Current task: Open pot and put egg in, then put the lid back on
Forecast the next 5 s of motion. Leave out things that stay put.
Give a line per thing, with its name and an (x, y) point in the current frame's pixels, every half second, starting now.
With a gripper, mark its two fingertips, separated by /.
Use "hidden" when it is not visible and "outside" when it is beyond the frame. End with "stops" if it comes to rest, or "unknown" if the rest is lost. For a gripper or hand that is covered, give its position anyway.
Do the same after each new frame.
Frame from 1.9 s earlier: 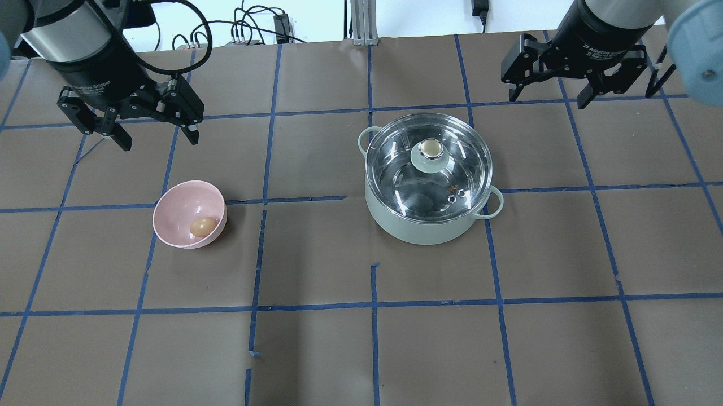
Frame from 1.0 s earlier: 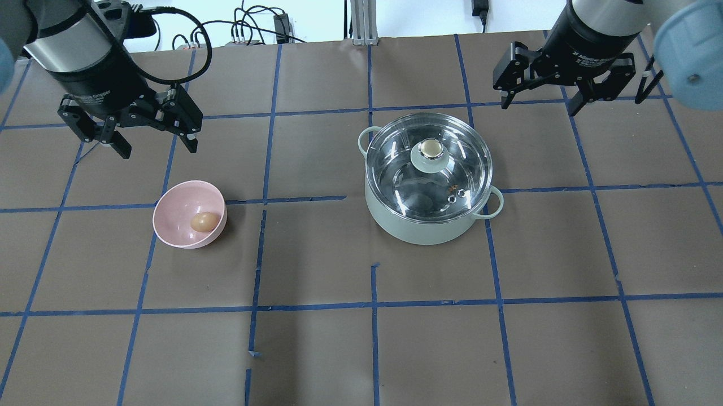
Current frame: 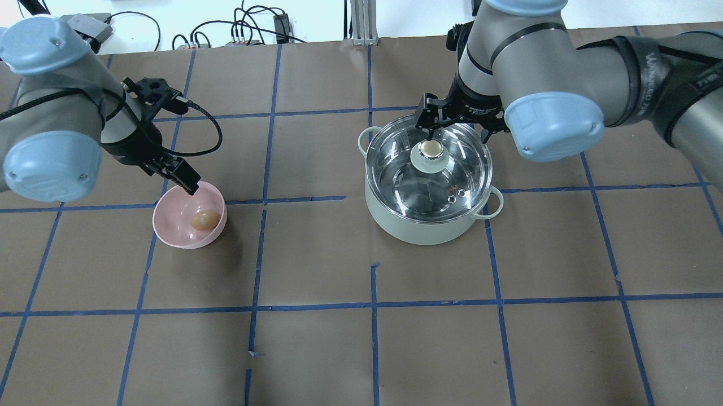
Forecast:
glass pot lid: (429, 166) (429, 166) (429, 166) (429, 166) (429, 166) (442, 153) (499, 105) (544, 102) (569, 100) (573, 102) (572, 106)
robot's left gripper: (157, 171)/(195, 188) (165, 187)/(195, 211) (167, 193)/(194, 217) (179, 198)/(203, 223) (184, 198)/(207, 224) (184, 202)/(206, 228) (188, 204)/(210, 229) (190, 203)/(212, 228) (194, 205)/(214, 230) (198, 205)/(218, 230) (201, 207)/(219, 228)
robot's right gripper: (432, 135)/(482, 138) (410, 146)/(458, 147) (403, 148)/(446, 148) (410, 145)/(451, 143) (417, 146)/(446, 145) (428, 130)/(453, 129) (494, 71)/(524, 70) (541, 67)/(574, 65) (561, 65)/(594, 64) (561, 69)/(594, 68) (561, 72)/(594, 71)

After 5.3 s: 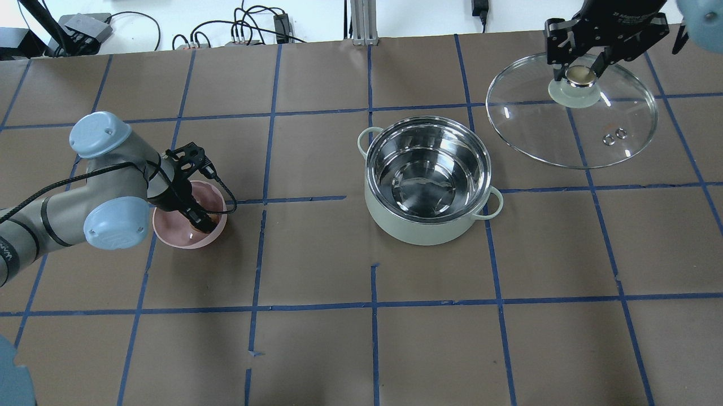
brown egg: (206, 223) (203, 224) (203, 224) (197, 206) (191, 188) (226, 171) (277, 156) (339, 149) (384, 140) (399, 141) (403, 145)
glass pot lid: (572, 108) (572, 111) (572, 112) (572, 114) (573, 117) (576, 117) (580, 116) (587, 115) (594, 116) (590, 118) (581, 121)
robot's left gripper: (204, 211)/(217, 227) (206, 213)/(217, 226) (205, 212)/(216, 225) (199, 203)/(211, 216) (187, 180)/(202, 191) (218, 162)/(238, 169) (268, 149)/(292, 149) (330, 145)/(355, 140) (381, 135)/(405, 127) (398, 138)/(420, 131) (398, 141)/(420, 134)
robot's right gripper: (560, 75)/(593, 74) (560, 76)/(593, 75) (560, 77)/(593, 77) (561, 80)/(594, 79) (560, 83)/(593, 82) (562, 84)/(595, 83) (567, 83)/(600, 82) (575, 82)/(608, 81) (583, 83)/(617, 80) (584, 83)/(617, 81) (575, 87)/(608, 86)

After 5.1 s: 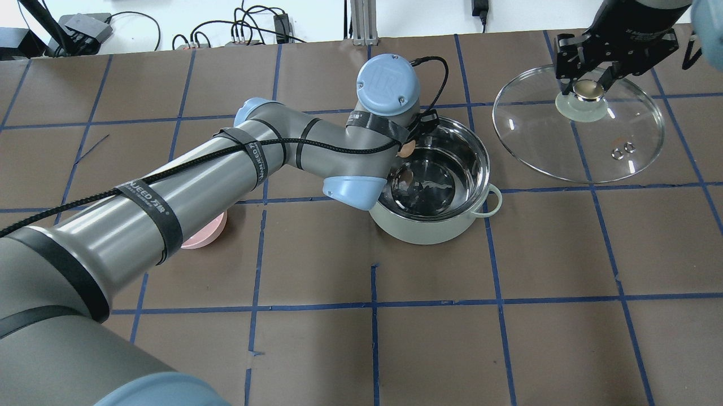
glass pot lid: (578, 122) (572, 123) (561, 126) (494, 135) (425, 140) (425, 140) (425, 141) (425, 142) (425, 142) (426, 151) (427, 157)
robot's left gripper: (397, 141)/(419, 134) (388, 131)/(429, 118) (339, 114)/(385, 98) (235, 130)/(291, 119) (164, 143)/(226, 130) (160, 144)/(222, 131) (158, 144)/(220, 132) (153, 140)/(215, 133) stops
robot's right gripper: (568, 89)/(601, 88) (560, 90)/(592, 89) (539, 97)/(571, 96) (474, 104)/(503, 103) (416, 111)/(442, 111) (414, 110)/(440, 109) (414, 114)/(441, 113) (414, 114)/(441, 113) (414, 113)/(440, 112) (414, 120)/(440, 118) (417, 134)/(443, 133)

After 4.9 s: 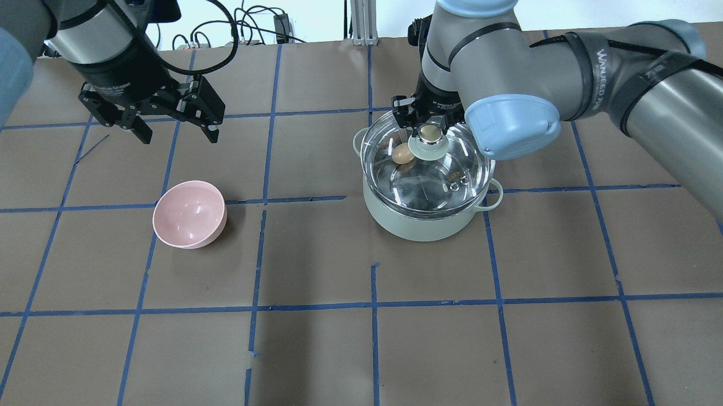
robot's right gripper: (416, 131)/(442, 129) (418, 136)/(444, 135) (418, 136)/(443, 135) (419, 140)/(443, 139) (418, 140)/(443, 139) (418, 141)/(443, 140) (418, 142)/(443, 141) (418, 141)/(443, 140) (418, 141)/(443, 140) (416, 141)/(444, 140) (425, 120)/(459, 120)

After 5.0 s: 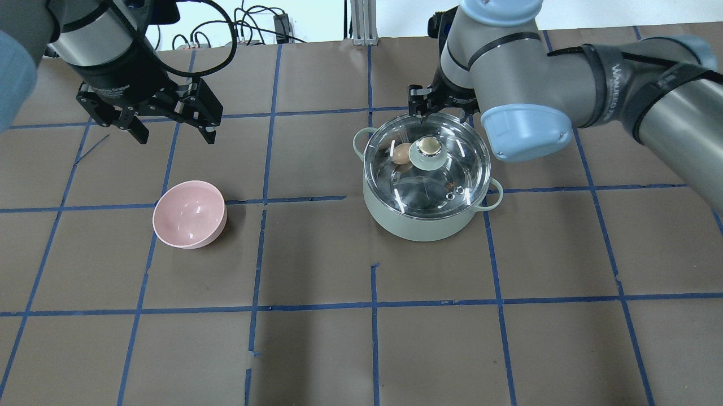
robot's right gripper: (425, 120)/(459, 120) (469, 83)/(525, 85) (501, 84)/(563, 87) (503, 85)/(566, 88) (503, 88)/(566, 91) (502, 105)/(567, 109) (501, 108)/(566, 111) (502, 105)/(567, 109) (490, 104)/(554, 111) (491, 105)/(554, 113) (493, 108)/(557, 116)

